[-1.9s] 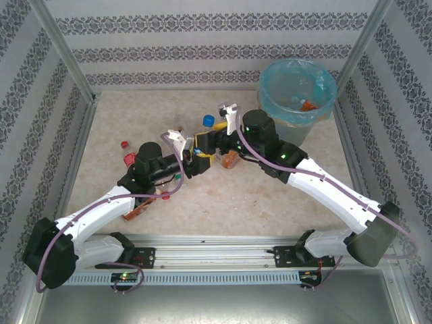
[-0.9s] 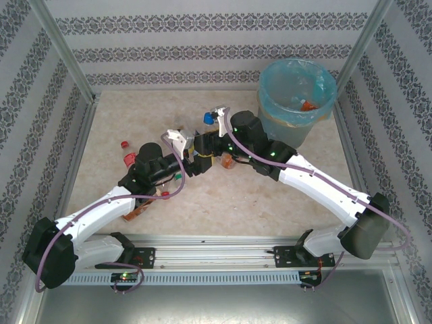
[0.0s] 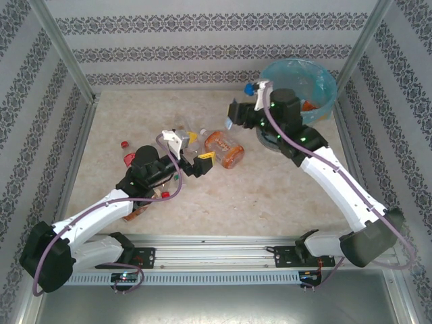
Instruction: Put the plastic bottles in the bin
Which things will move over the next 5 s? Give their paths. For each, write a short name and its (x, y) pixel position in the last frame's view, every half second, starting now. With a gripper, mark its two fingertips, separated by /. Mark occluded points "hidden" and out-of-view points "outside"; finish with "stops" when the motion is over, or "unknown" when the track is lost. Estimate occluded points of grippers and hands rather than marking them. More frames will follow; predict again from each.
clear bottle with blue cap: (238, 110) (278, 79) (287, 70) (288, 80) (287, 87) (287, 90) (287, 94) (292, 100) (295, 103) hidden hidden
robot's left gripper: (197, 136)/(214, 153) (195, 136)/(213, 151) (197, 140)/(215, 153) (198, 143)/(216, 155) (197, 142)/(216, 154) (197, 142)/(215, 154) (197, 143)/(216, 154) (198, 145)/(216, 155) (193, 142)/(213, 152) (169, 142)/(193, 147) (152, 160)/(172, 158)
robot's right gripper: (229, 107)/(241, 106) (268, 71)/(281, 73) (280, 57)/(295, 59) (283, 72)/(296, 75) (280, 79)/(294, 81) (283, 82)/(296, 84) (279, 87)/(296, 90) (278, 73)/(297, 76) (282, 64)/(303, 66) (271, 63)/(293, 61) (227, 108)/(246, 100)

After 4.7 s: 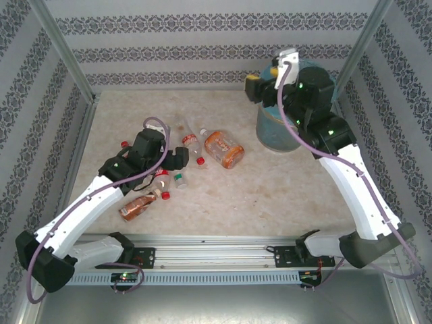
cola bottle with red cap: (160, 170) (160, 170) (160, 170) (160, 170) (160, 170) (160, 169) (158, 166) (156, 163) (165, 150) (178, 136) (193, 128)
robot's left gripper: (160, 151)/(184, 153) (150, 165)/(168, 161) (149, 170)/(166, 168) (153, 172)/(169, 170) (153, 173)/(170, 171) (154, 175)/(170, 173) (155, 177)/(169, 176) (152, 169)/(165, 168) (145, 150)/(159, 148) (155, 135)/(169, 134) (198, 131)/(210, 136)
robot's right gripper: (250, 77)/(272, 71) (219, 125)/(236, 116) (220, 136)/(237, 127) (222, 140)/(239, 132) (222, 141)/(239, 133) (223, 143)/(240, 135) (223, 144)/(240, 135) (223, 143)/(240, 135) (223, 143)/(240, 134) (228, 135)/(245, 128) (244, 120)/(261, 115)

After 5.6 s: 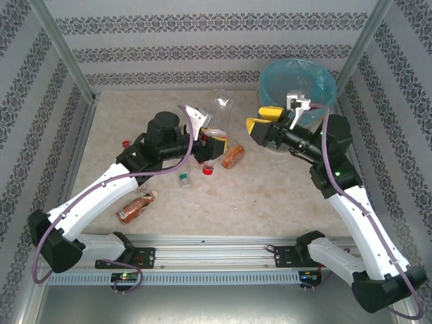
cola bottle with red cap: (217, 130) (224, 132) (227, 136) (228, 136) (240, 126) (260, 110) (279, 93) (292, 79) (286, 78) (290, 59) (304, 50)
robot's left gripper: (218, 134)/(227, 142) (229, 136)/(234, 147) (233, 144)/(237, 156) (231, 141)/(237, 156) (225, 134)/(236, 155) (209, 129)/(226, 150) (194, 123)/(217, 139) (184, 120)/(210, 131) (178, 117)/(205, 126) (175, 116)/(203, 125) (171, 124)/(198, 129)
robot's right gripper: (247, 121)/(259, 112) (225, 133)/(234, 120) (214, 134)/(219, 123) (217, 132)/(222, 123) (226, 119)/(231, 113) (249, 101)/(257, 99) (269, 82)/(278, 81) (285, 66)/(295, 66) (282, 65)/(293, 64) (281, 52)/(291, 51) (301, 36)/(313, 36)

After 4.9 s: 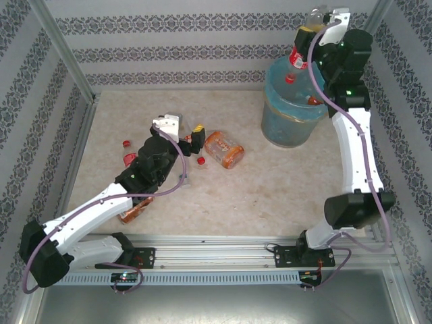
cola bottle with red cap: (305, 43) (299, 76) (293, 95) (293, 96) (293, 97) (293, 97) (293, 97) (293, 97) hidden (293, 97) (293, 97)
clear bottle with green cap: (182, 166) (182, 166) (182, 166) (182, 166) (182, 166) (182, 166) (181, 166) (179, 163) (177, 151) (195, 129) (215, 120)
robot's left gripper: (171, 121)/(199, 126) (167, 128)/(194, 131) (165, 128)/(192, 131) (156, 134)/(183, 136) (160, 167)/(183, 167) (170, 172)/(191, 170) (174, 166)/(191, 164) (177, 166)/(189, 165) (168, 147)/(182, 146) (190, 120)/(200, 123) (214, 114)/(218, 122)
robot's right gripper: (301, 29)/(314, 28) (293, 64)/(304, 64) (287, 72)/(305, 73) (290, 64)/(310, 65) (276, 50)/(300, 47) (230, 90)/(251, 79) (218, 98)/(239, 87) (219, 98)/(240, 86) (217, 98)/(236, 87) (223, 97)/(238, 87) (233, 110)/(241, 95)

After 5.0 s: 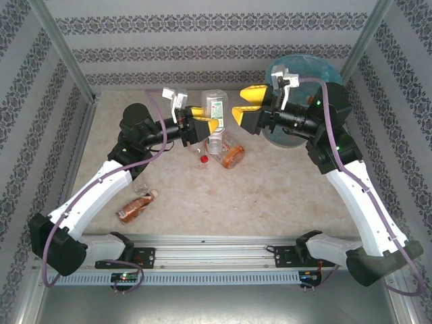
clear bottle with green cap: (215, 120) (215, 124) (214, 129) (214, 134) (215, 136) (218, 132) (235, 117) (255, 100) (279, 83) (294, 75) (296, 82)
robot's left gripper: (214, 115)/(218, 122) (218, 120)/(217, 129) (218, 126)/(217, 135) (218, 131)/(216, 140) (218, 134)/(216, 143) (219, 130)/(217, 142) (214, 127)/(214, 147) (192, 120)/(207, 134) (191, 123)/(208, 134) (189, 126)/(207, 136) (186, 127)/(205, 137)
robot's right gripper: (233, 110)/(240, 95) (217, 121)/(221, 104) (219, 119)/(227, 103) (205, 129)/(209, 112) (200, 129)/(202, 116) (202, 126)/(205, 115) (212, 117)/(216, 106) (258, 76)/(269, 70) (282, 51)/(298, 48) (297, 54)/(312, 54) (304, 69)/(317, 69)

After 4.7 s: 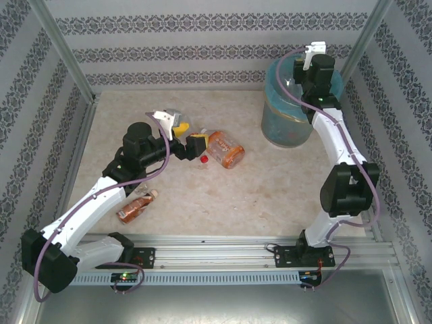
clear bottle with green cap: (296, 78) (297, 85) (297, 89) (297, 90) hidden (298, 90) stops
cola bottle with red cap: (134, 168) (134, 168) (134, 168) (134, 168) (134, 168) (134, 168) (134, 168) (134, 168) (134, 167) (126, 148) (138, 129)
robot's left gripper: (189, 126)/(207, 137) (186, 129)/(205, 139) (186, 129)/(205, 139) (181, 130)/(203, 138) (152, 140)/(178, 140) (122, 168)/(147, 160) (127, 177)/(148, 168) (131, 187)/(147, 179) (134, 186)/(145, 180) (129, 167)/(139, 162) (133, 139)/(143, 135)
robot's right gripper: (302, 61)/(316, 61) (304, 71)/(322, 72) (303, 68)/(321, 68) (299, 64)/(316, 64) (282, 40)/(303, 38) (228, 75)/(247, 68) (204, 114)/(219, 105) (202, 124)/(217, 116) (206, 126)/(221, 117) (209, 121)/(224, 113) (210, 116)/(225, 111)

